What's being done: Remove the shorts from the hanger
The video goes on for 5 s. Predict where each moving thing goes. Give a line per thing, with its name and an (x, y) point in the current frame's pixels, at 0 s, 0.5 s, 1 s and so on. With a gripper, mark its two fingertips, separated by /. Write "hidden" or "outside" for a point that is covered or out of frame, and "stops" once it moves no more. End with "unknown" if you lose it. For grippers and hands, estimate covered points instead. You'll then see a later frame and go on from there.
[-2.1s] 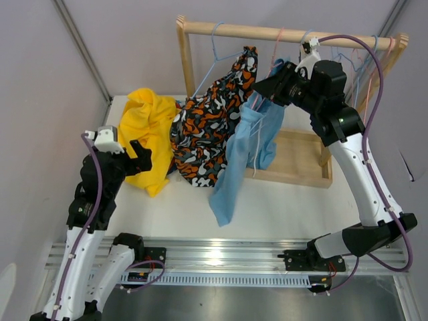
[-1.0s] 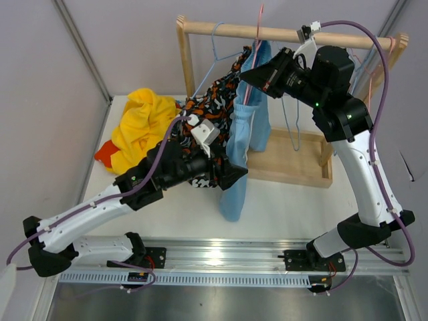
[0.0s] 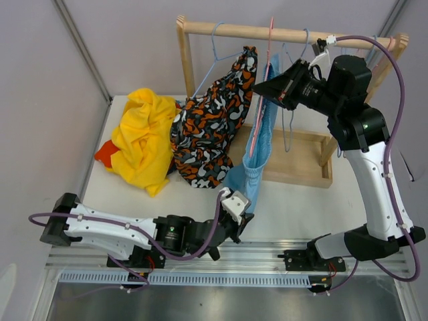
light blue shorts: (256, 144) (248, 150) (244, 169) (233, 183) (199, 174) (145, 150) (125, 157) (133, 140) (145, 141) (149, 141) (150, 142)
orange camouflage shorts: (211, 124) (211, 124) (211, 122) (210, 117) (210, 116) (204, 119) (200, 128) (204, 127) stops
pink wire hanger: (263, 95) (269, 120) (270, 91) (273, 75) (286, 90) (284, 90) (281, 86) (278, 82) (277, 85) (276, 84) (274, 81)
robot's left gripper: (253, 214)/(253, 214) (237, 153)/(237, 153) (232, 164)/(232, 164) (216, 182)/(216, 182) (166, 149)/(166, 149) (92, 97)/(92, 97) (93, 67)/(93, 67) (97, 37)/(97, 37) (150, 72)/(153, 72) (134, 105)/(159, 100) (139, 142)/(163, 141)
robot's right gripper: (256, 87)/(256, 87) (260, 115)/(260, 115) (260, 82)/(260, 82) (264, 72)/(264, 72) (269, 85)/(275, 102) (284, 107)/(294, 120) (286, 117)/(298, 127) (279, 131)/(292, 140) (277, 129)/(289, 135) (232, 84)/(243, 83) (199, 83)/(217, 87)

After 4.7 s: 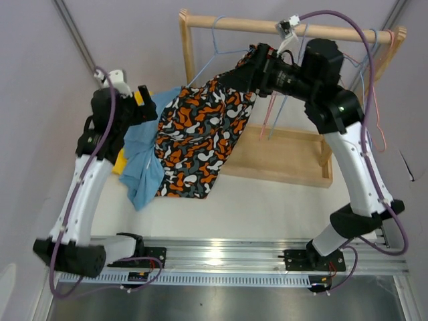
orange camouflage shorts: (204, 128) (204, 128) (204, 128) (209, 128) (223, 131) (236, 137) (243, 142) (244, 145) (250, 152) (239, 158) (232, 162)
pink wire hanger: (276, 84) (274, 80) (273, 79) (274, 79) (280, 80) (286, 82) stops
blue wire hanger: (217, 60) (217, 60) (216, 59) (216, 58) (237, 57) (259, 59) (264, 66) (264, 70) (254, 87) (231, 99) (233, 80)
robot's left gripper: (129, 109)/(155, 105) (143, 153)/(165, 153) (149, 165)/(170, 168) (152, 166)/(172, 169) (172, 154)/(191, 165) (199, 147)/(216, 164) (207, 144)/(222, 159) (223, 161)/(223, 161) (218, 202)/(218, 202) (221, 177)/(221, 177) (209, 167)/(209, 167)
robot's right gripper: (220, 80)/(234, 83) (194, 81)/(211, 85) (177, 78)/(191, 81) (187, 81)/(187, 81) (209, 79)/(209, 79) (227, 86)/(227, 86) (232, 94)/(232, 94) (233, 97)/(233, 97) (233, 100)/(233, 100) (211, 108)/(211, 108) (217, 87)/(217, 87)

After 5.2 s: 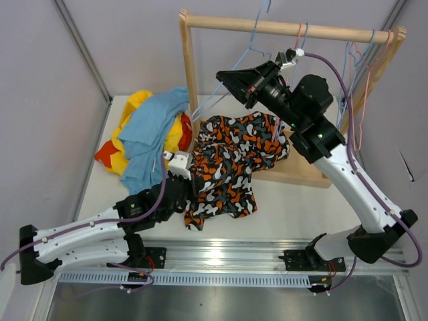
orange camouflage shorts: (231, 162) (231, 164) (224, 172) (201, 169) (179, 165) (165, 138) (159, 134) (153, 131) (154, 134) stops
blue wire hanger: (238, 70) (231, 68) (243, 80) (246, 77) (248, 74) (250, 77) (249, 76) (247, 75) (247, 76) (243, 75) (241, 75)
robot's left gripper: (202, 177)/(202, 177) (202, 189)/(202, 189) (186, 181)/(186, 181) (162, 171)/(162, 171) (131, 130)/(131, 130) (92, 51)/(92, 51) (87, 9)/(87, 9) (143, 53)/(143, 53) (134, 96)/(157, 91) (84, 106)/(113, 97) (121, 167)/(145, 164)
robot's right gripper: (217, 75)/(217, 75) (211, 73)/(211, 73) (223, 82)/(227, 101) (246, 99)/(261, 115) (294, 120)/(312, 134) (312, 134)/(331, 146) (295, 146)/(316, 156) (292, 149)/(312, 158) (296, 148)/(316, 157) (305, 155)/(323, 160) (299, 175)/(318, 178)

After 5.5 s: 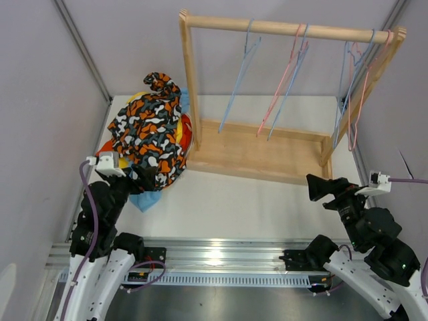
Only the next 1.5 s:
robot's left gripper: (132, 168)/(155, 167) (145, 172)/(167, 172) stops

